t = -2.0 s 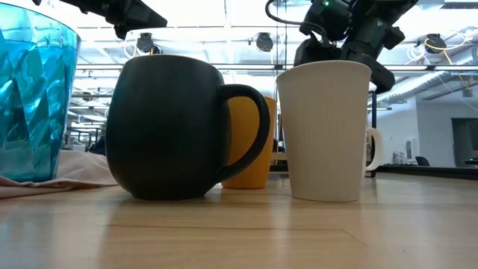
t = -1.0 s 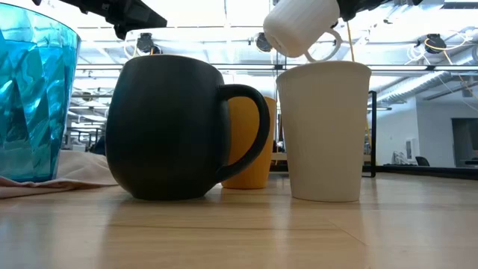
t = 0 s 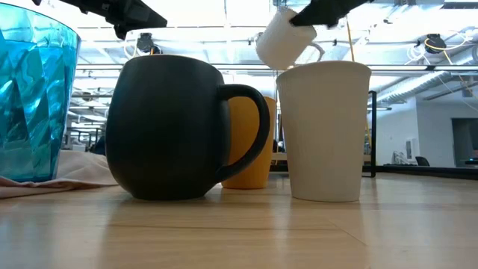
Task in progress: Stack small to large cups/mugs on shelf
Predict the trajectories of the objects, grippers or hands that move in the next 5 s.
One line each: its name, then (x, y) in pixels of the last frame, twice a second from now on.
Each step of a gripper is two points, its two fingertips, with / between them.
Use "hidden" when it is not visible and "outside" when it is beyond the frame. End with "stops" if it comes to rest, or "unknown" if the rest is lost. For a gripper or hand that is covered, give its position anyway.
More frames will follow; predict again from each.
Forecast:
small white mug: (288, 40) (282, 46) (277, 52) (271, 58) (264, 83) (261, 100) (262, 114) (263, 124) (264, 128) stops
robot's right gripper: (290, 23)/(290, 23) (282, 10)/(282, 11) (304, 3)/(304, 3) (270, 55)/(270, 55) (258, 77)/(258, 77) (260, 100)/(260, 100) (260, 118)/(260, 118) (261, 118)/(261, 118) (264, 120)/(264, 120) stops

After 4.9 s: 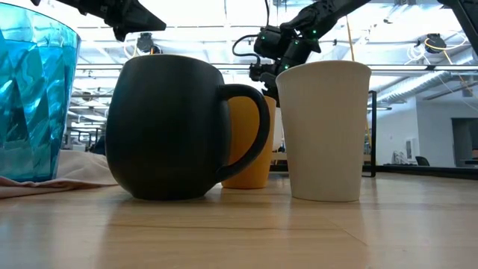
robot's left gripper: (166, 26)/(167, 25) (166, 26)/(167, 25) (166, 26)/(167, 25) (166, 26)/(167, 25) (166, 27)/(166, 26) (166, 28)/(166, 27) (166, 28)/(166, 27) (166, 27)/(166, 26) (167, 25)/(167, 24) outside outside
robot's right gripper: (266, 121)/(266, 121) (265, 120)/(265, 120) (266, 121)/(266, 121) (264, 120)/(265, 120) (257, 113)/(259, 114) (260, 88)/(261, 90) outside outside outside outside/(345, 3) outside/(345, 4)

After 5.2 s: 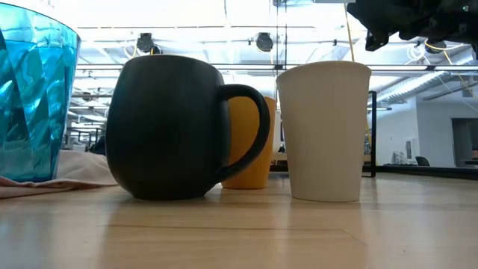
robot's left gripper: outside outside (243, 31)/(245, 17) (241, 82)/(242, 72) (235, 107)/(237, 100) (236, 122)/(238, 116) (240, 120)/(242, 114) (246, 117)/(247, 110) (250, 122)/(252, 115) (250, 121)/(252, 114) (251, 119)/(251, 119)
robot's right gripper: outside/(345, 6) (353, 10)/(346, 17) (354, 16)/(346, 22) (354, 17)/(346, 24) (354, 18)/(346, 25) stops

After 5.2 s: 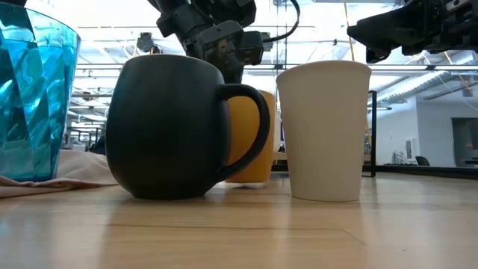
orange cup: (245, 134) (263, 87) (248, 49) (236, 61) (225, 72) (220, 81) (218, 104) (219, 109) (220, 115) (219, 123) (218, 127)
robot's left gripper: (251, 119)/(251, 119) (268, 78)/(268, 78) (252, 41)/(252, 41) (236, 42)/(236, 42) (226, 63)/(226, 63) (219, 73)/(219, 73) (217, 98)/(217, 98) (218, 106)/(218, 106) (219, 105)/(219, 105) (216, 112)/(216, 112) (217, 115)/(218, 114)

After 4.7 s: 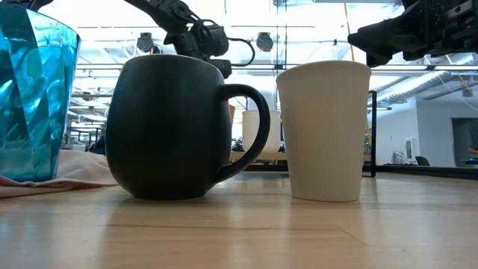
robot's left gripper: (217, 115)/(217, 115) (217, 115)/(217, 114) (218, 113)/(219, 112) (214, 115)/(219, 110) (221, 80)/(226, 72) outside outside (100, 18)/(93, 5) (100, 37)/(93, 25) stops
robot's right gripper: (356, 30)/(348, 36) (356, 30)/(348, 36) (356, 30)/(348, 35) (356, 30)/(348, 35) (356, 30)/(348, 35) (354, 16)/(346, 23) (355, 5)/(347, 12) (357, 4)/(350, 13) (357, 1)/(349, 10) outside (315, 28)/(308, 35)

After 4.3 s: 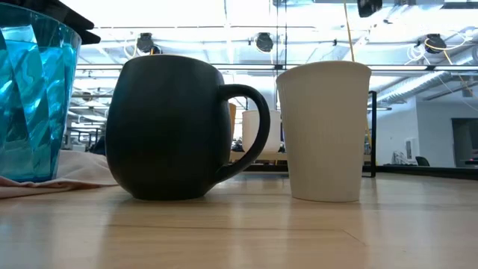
tall cream ribbed cup: (324, 129) (324, 129) (324, 129) (324, 129) (324, 129) (333, 127) (345, 125) stops
robot's right gripper: outside outside/(315, 8) (317, 54)/(310, 61) (318, 63)/(311, 71) (318, 71)/(311, 79) (317, 77)/(307, 86) (317, 74)/(303, 87) (322, 72)/(307, 86) (326, 83)/(311, 96) (331, 93)/(316, 106) (318, 101)/(317, 102)

